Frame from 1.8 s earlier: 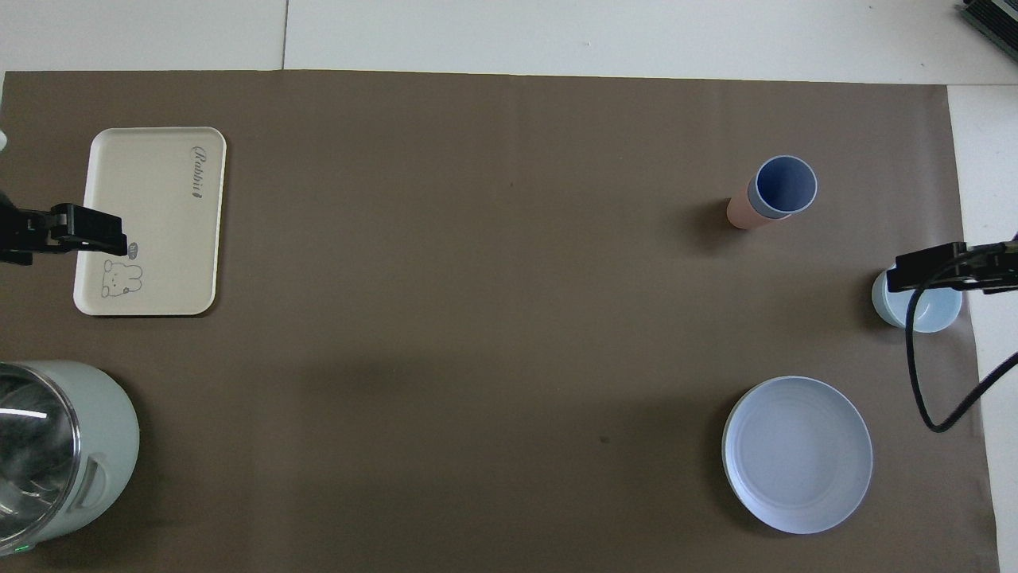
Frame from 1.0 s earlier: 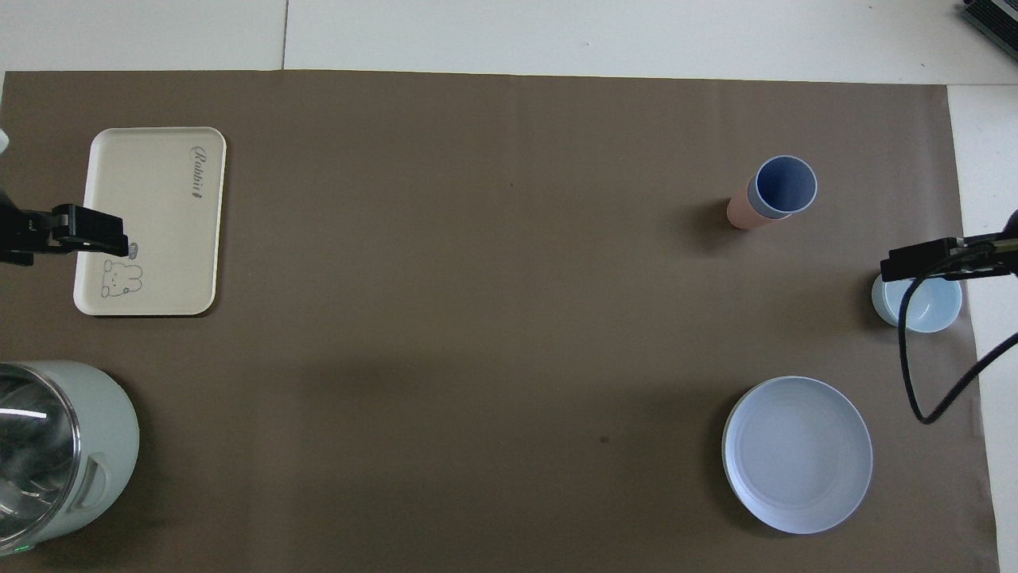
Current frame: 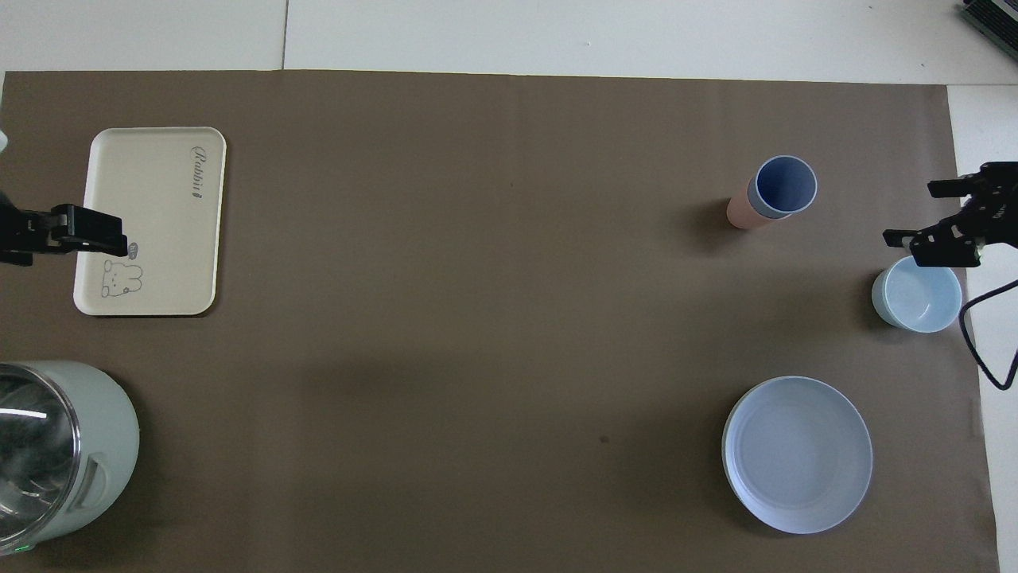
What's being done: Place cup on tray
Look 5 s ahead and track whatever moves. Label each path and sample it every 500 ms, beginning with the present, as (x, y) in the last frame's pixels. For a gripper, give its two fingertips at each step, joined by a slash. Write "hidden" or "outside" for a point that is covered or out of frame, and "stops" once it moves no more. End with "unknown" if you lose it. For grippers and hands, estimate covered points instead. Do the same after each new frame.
blue cup: (776, 189) (776, 189) (776, 189) (772, 184) (771, 185) (771, 189) (774, 182) (767, 148) (740, 123) (682, 132) (630, 156)
pink cup: (762, 199) (762, 199) (762, 199) (758, 197) (756, 197) (755, 199) (758, 193) (753, 164) (733, 144) (679, 156) (630, 177)
robot's left gripper: (119, 245)/(29, 255) (119, 245)/(29, 255) (119, 246)/(29, 255) (119, 246)/(29, 255) (121, 245)/(31, 255) (120, 243)/(30, 251) (120, 241)/(30, 249) (178, 220)/(111, 234) (339, 164)/(298, 191) (488, 103)/(454, 137) (562, 119)/(530, 150)
robot's right gripper: (931, 189)/(889, 235) (875, 182)/(846, 228) (825, 181)/(800, 224) (801, 174)/(776, 218) (782, 180)/(758, 224) (761, 179)/(735, 221) (758, 175)/(734, 212) (766, 137)/(733, 170) (740, 127)/(700, 158) (705, 139)/(660, 169) (667, 165)/(618, 196)

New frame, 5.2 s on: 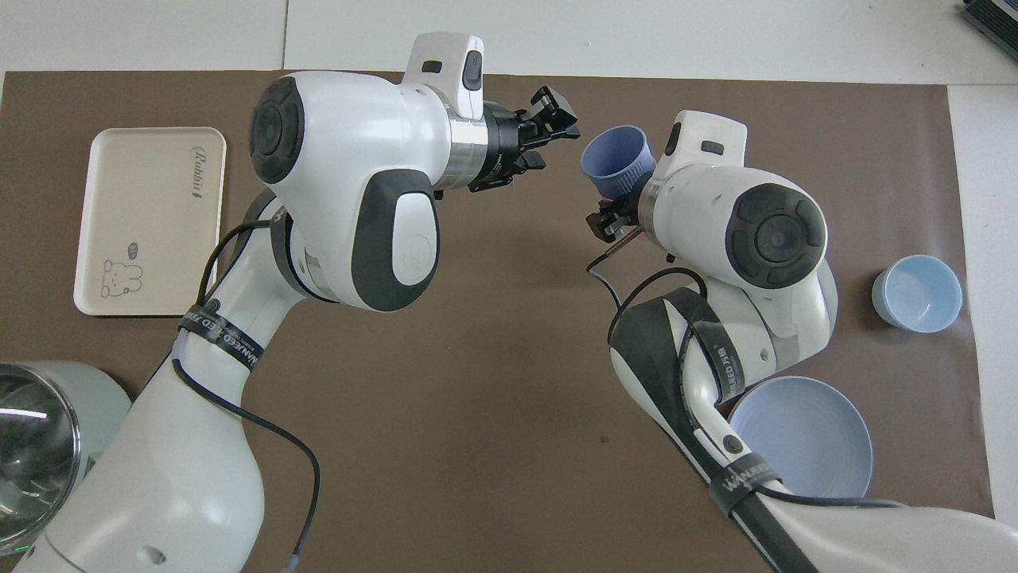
blue cup: (617, 166) (601, 172) (601, 172) (604, 167) (561, 114) (432, 69) (283, 72) (166, 106) (111, 147) (103, 174) (113, 196)
pink cup: (619, 185) (606, 193) (606, 193) (610, 194) (611, 193) (645, 168) (712, 134) (760, 124) (769, 143) (772, 173) (760, 190)
robot's left gripper: (574, 127)/(543, 157) (590, 170)/(558, 195) (588, 184)/(577, 191) (580, 180)/(576, 183) (533, 122)/(529, 125) (394, 75)/(390, 78) (231, 52)/(226, 55) (120, 102)/(116, 104) (62, 148)/(58, 149) (72, 174)/(68, 176) (81, 197)/(77, 198)
robot's right gripper: (656, 173)/(607, 204) (642, 183)/(593, 215) (644, 181)/(595, 214) (646, 180)/(597, 213) (648, 178)/(598, 211) (686, 152)/(632, 182) (734, 118)/(685, 142) (773, 109)/(733, 132) (774, 128)/(737, 155) (779, 153)/(748, 183) (761, 173)/(731, 203)

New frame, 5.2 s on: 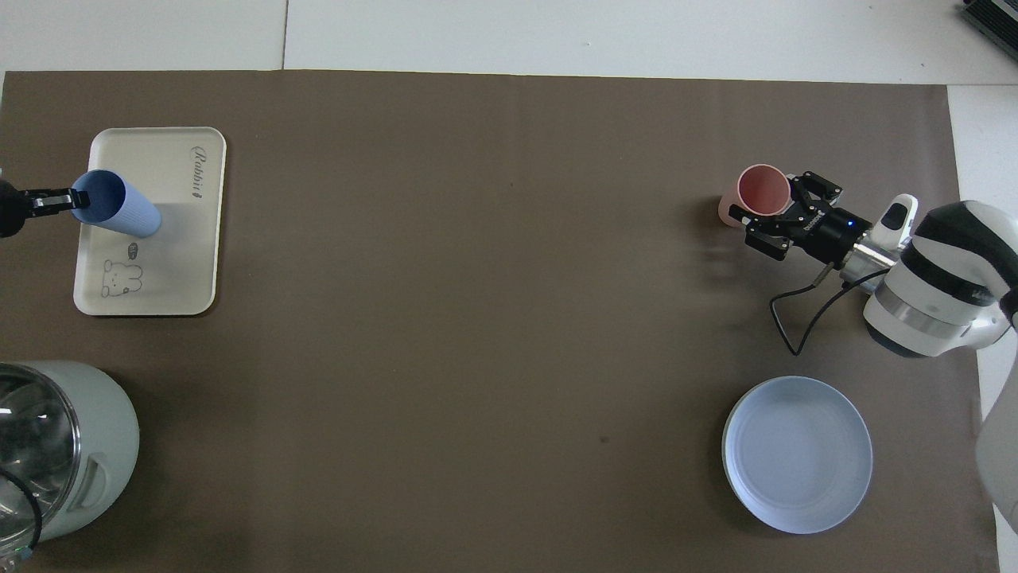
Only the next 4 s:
robot's left gripper: (81, 197)/(77, 198) (93, 174)/(52, 178) (132, 147)/(69, 150) (171, 167)/(97, 165) (107, 223)/(16, 221) (118, 245)/(27, 243) (106, 238)/(14, 238) stops
robot's right gripper: (763, 175)/(730, 206) (771, 171)/(735, 206) (786, 153)/(744, 186) (798, 143)/(749, 176) (838, 151)/(778, 184) (919, 251)/(841, 254) (1006, 287)/(914, 283) (992, 283)/(902, 281) (990, 283)/(900, 281)

